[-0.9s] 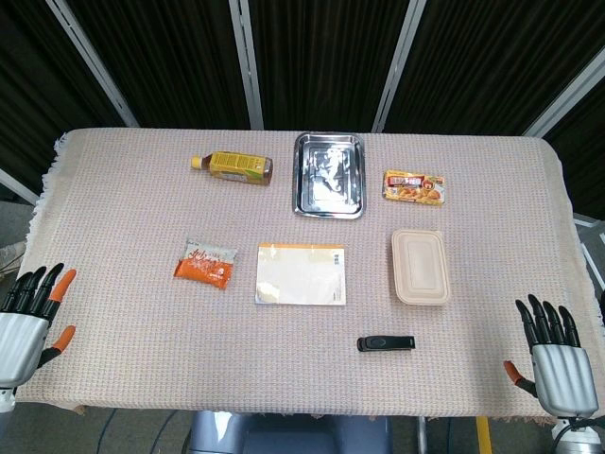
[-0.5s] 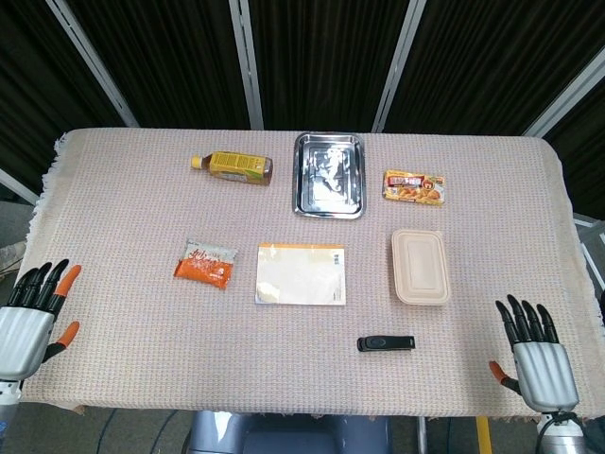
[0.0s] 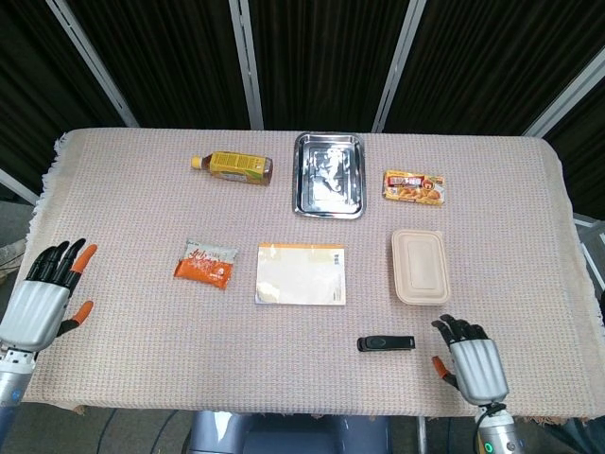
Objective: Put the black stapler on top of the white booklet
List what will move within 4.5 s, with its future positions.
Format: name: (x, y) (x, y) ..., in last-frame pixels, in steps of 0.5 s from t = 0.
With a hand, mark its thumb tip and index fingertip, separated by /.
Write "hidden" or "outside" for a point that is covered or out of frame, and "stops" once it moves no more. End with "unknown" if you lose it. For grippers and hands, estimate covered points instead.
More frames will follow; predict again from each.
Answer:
black stapler: (386, 343) (386, 343) (382, 339) (360, 331) (336, 312) (312, 295) (295, 285) (293, 280) stops
left hand: (90, 303)/(95, 246) (89, 301)/(95, 245) (87, 300)/(92, 243) (83, 298)/(86, 241) (81, 293)/(82, 236) (78, 289)/(78, 233) (73, 286)/(71, 230) stops
right hand: (435, 358)/(434, 323) (403, 356)/(399, 327) (389, 351)/(386, 324) (366, 342)/(362, 316) (344, 322)/(338, 295) (319, 305)/(312, 277) (302, 294)/(293, 267) (301, 291)/(283, 255) (327, 289)/(305, 243) (410, 279)/(398, 223)

